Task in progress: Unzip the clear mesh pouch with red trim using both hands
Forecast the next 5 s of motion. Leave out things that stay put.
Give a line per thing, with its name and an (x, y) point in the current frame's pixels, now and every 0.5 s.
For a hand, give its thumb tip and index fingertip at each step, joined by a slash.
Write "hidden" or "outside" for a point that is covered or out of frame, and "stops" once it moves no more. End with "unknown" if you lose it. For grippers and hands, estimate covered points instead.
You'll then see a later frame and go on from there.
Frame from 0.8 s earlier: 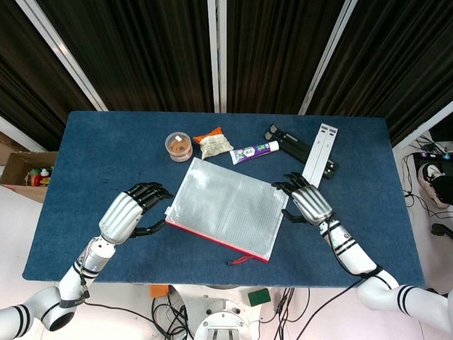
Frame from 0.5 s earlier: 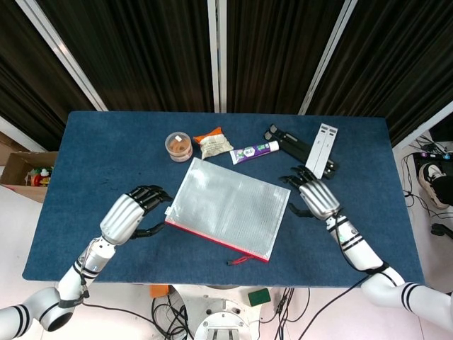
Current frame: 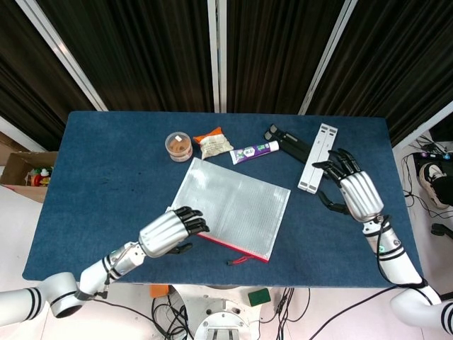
clear mesh pouch with red trim: (229, 208) (229, 208) (229, 208) (229, 208) (229, 208) (229, 208) (229, 208) (228, 204) (226, 200) stops
left robot hand: (192, 245)/(210, 230) (222, 254)/(235, 241) (242, 259)/(251, 248) (243, 259)/(252, 250) (241, 258)/(249, 250) (239, 257)/(246, 250) (237, 253)/(245, 247) (237, 243)/(245, 236) (238, 231)/(245, 224) (234, 223)/(240, 216) (231, 217)/(237, 210)
right robot hand: (319, 192)/(312, 164) (323, 195)/(316, 168) (325, 197)/(318, 171) (324, 198)/(316, 172) (324, 198)/(316, 172) (324, 199)/(316, 173) (320, 203)/(312, 180) (302, 222)/(291, 203) (275, 233)/(265, 217) (263, 229)/(255, 218) (258, 225)/(253, 217)

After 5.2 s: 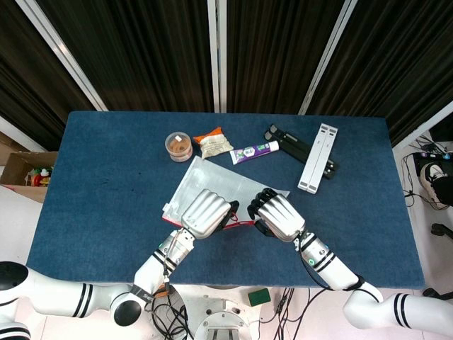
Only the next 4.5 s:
clear mesh pouch with red trim: (223, 197) (220, 195) (218, 192) (222, 189) (229, 189) (234, 184) (228, 185) (220, 192) (226, 204) (238, 210)
left robot hand: (231, 215)/(236, 209) (223, 213)/(228, 206) (214, 211)/(218, 204) (210, 211)/(213, 205) (207, 212)/(210, 206) (190, 208)/(193, 202) (163, 202)/(165, 196) (144, 200)/(149, 187) (120, 197)/(119, 165) (83, 200)/(74, 165)
right robot hand: (256, 223)/(252, 216) (250, 218)/(247, 211) (246, 211)/(244, 204) (246, 202)/(244, 197) (250, 195)/(248, 189) (261, 190)/(260, 183) (269, 193)/(267, 185) (258, 206)/(256, 199) (266, 234)/(248, 204) (287, 247)/(266, 204)

